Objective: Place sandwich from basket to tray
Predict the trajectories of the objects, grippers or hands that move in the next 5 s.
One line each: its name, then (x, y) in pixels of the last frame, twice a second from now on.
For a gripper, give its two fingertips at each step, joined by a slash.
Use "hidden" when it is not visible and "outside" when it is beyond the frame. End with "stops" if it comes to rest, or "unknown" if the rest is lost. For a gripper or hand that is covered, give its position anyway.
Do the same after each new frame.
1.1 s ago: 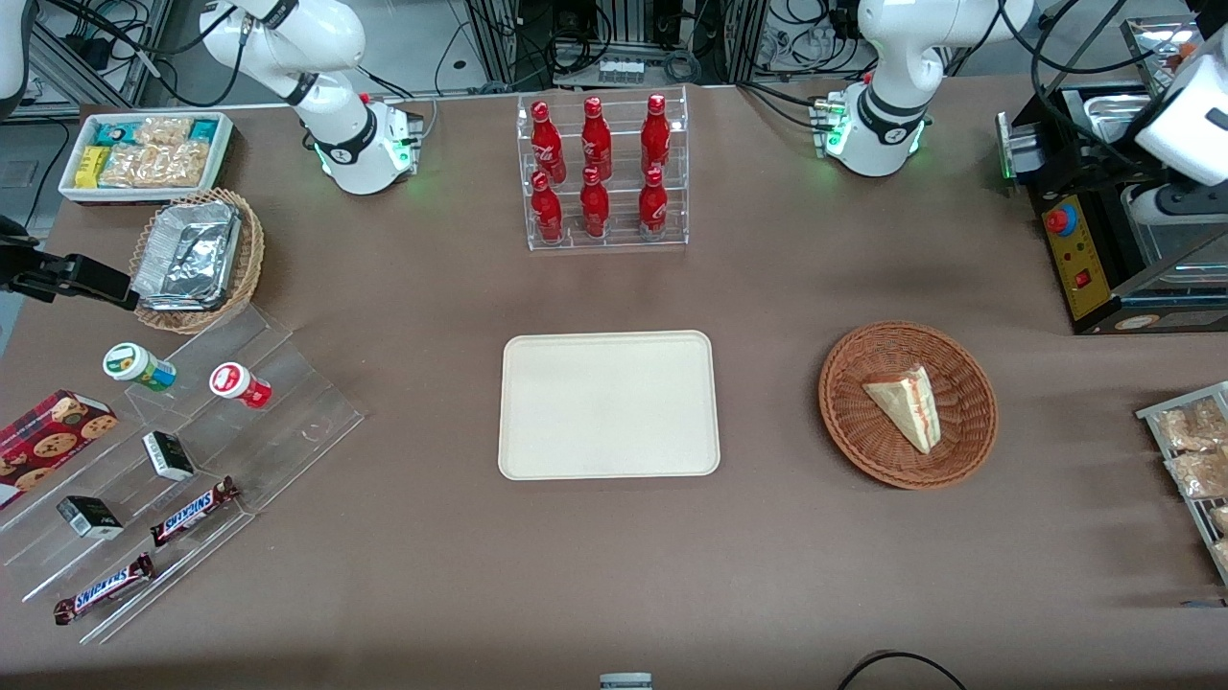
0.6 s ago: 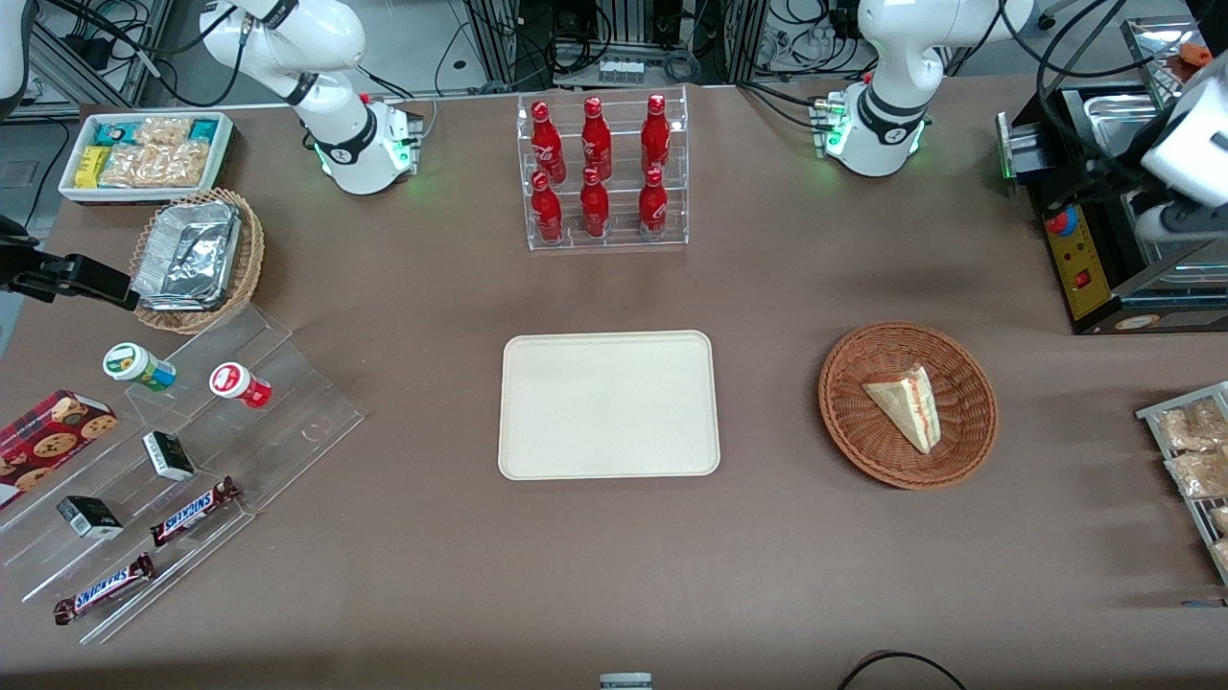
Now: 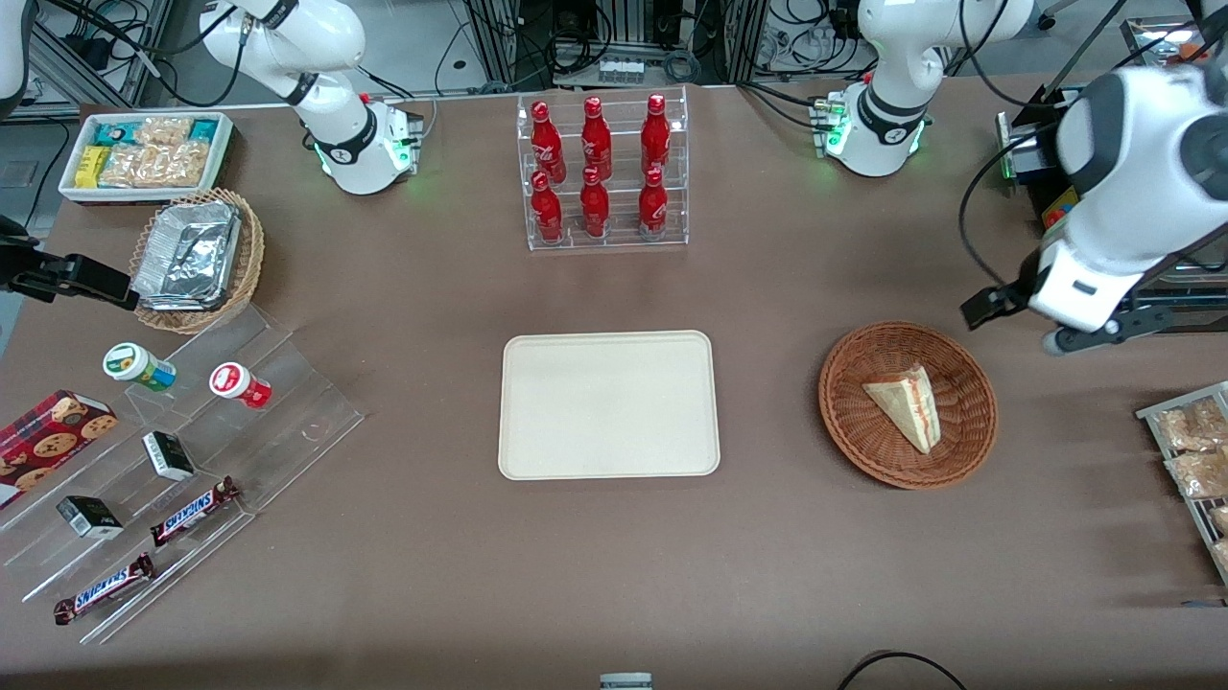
triangular sandwich: (908, 406) (908, 406) (907, 405) (905, 400) (903, 396) (868, 388) (757, 382) (676, 388) (660, 395) stops
gripper: (972, 323)/(1034, 307) (904, 366)/(954, 341) (892, 392)/(939, 368) (901, 400)/(933, 382) (911, 391)/(922, 384) (886, 370)/(894, 367) (741, 356)/(750, 355) (678, 365)/(686, 365) (659, 381)/(667, 381) (656, 385)/(664, 386) (640, 388)/(678, 391)

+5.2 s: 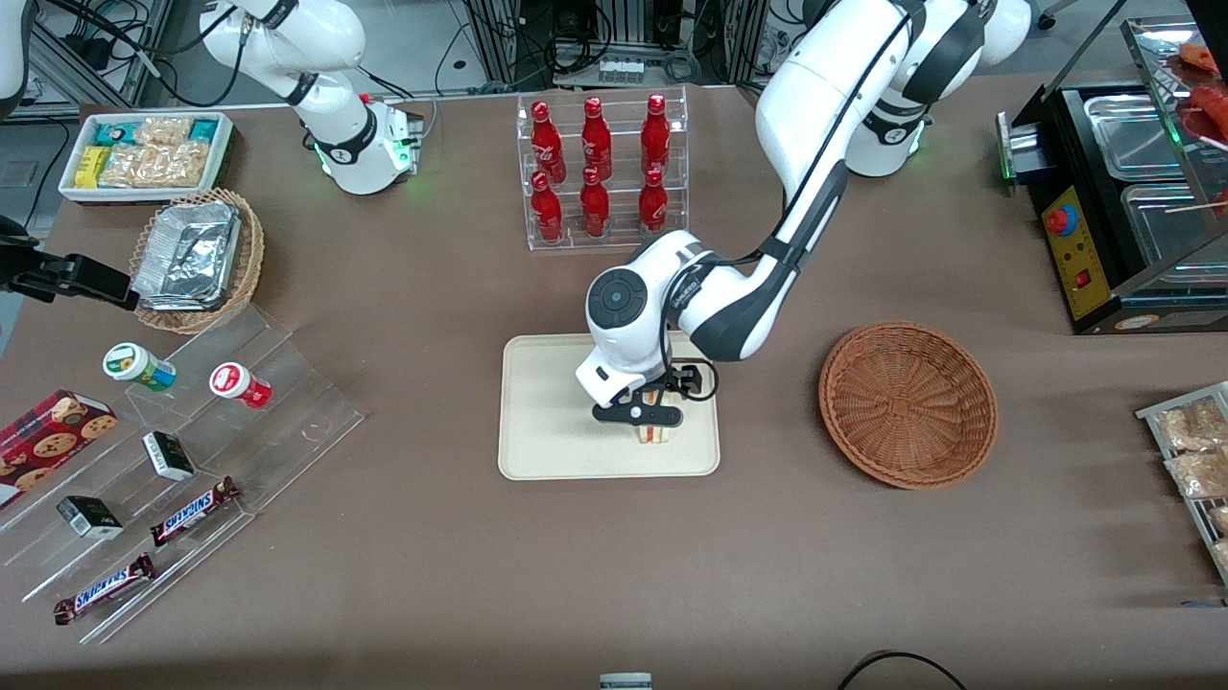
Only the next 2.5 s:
gripper: (632, 392)/(682, 394) (661, 417)/(718, 412) (769, 445)/(829, 433) (871, 434)/(936, 423) (970, 355)/(1045, 346) unknown

